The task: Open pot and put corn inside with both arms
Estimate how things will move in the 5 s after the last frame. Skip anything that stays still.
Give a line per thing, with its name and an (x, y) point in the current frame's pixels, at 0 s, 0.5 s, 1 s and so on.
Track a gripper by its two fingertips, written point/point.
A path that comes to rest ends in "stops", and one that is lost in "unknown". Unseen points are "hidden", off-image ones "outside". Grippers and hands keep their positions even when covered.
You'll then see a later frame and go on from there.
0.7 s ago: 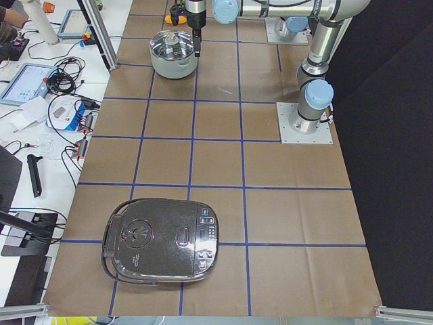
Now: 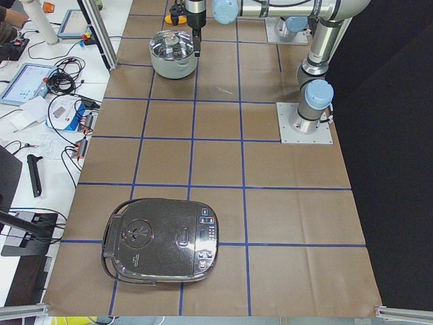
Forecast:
glass pot lid: (173, 44) (173, 44) (173, 44) (173, 44) (173, 44) (171, 43) (169, 43) (167, 67) (164, 92) (162, 114) (162, 114)
left gripper: (197, 56)/(197, 51) (187, 51)/(187, 46) (177, 45)/(177, 40) (170, 42)/(170, 36) (169, 43)/(169, 38) (168, 42)/(168, 37) (165, 40)/(165, 36) (161, 64)/(162, 59) (157, 88)/(160, 83) (154, 108)/(158, 103) (168, 79)/(171, 73)
right gripper: outside outside outside outside (175, 22)/(175, 17) (175, 19)/(175, 14) (175, 13)/(175, 9) (174, 27)/(174, 23) (174, 41)/(174, 36) (173, 53)/(173, 49) outside

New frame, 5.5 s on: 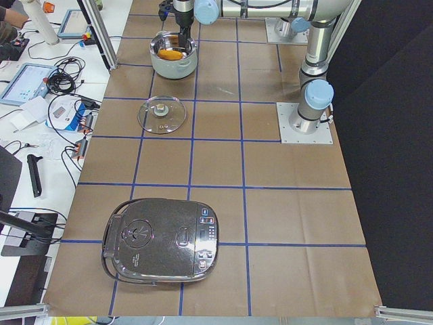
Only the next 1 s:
left gripper: (183, 49)/(184, 43) (189, 50)/(190, 44) (196, 51)/(196, 46)

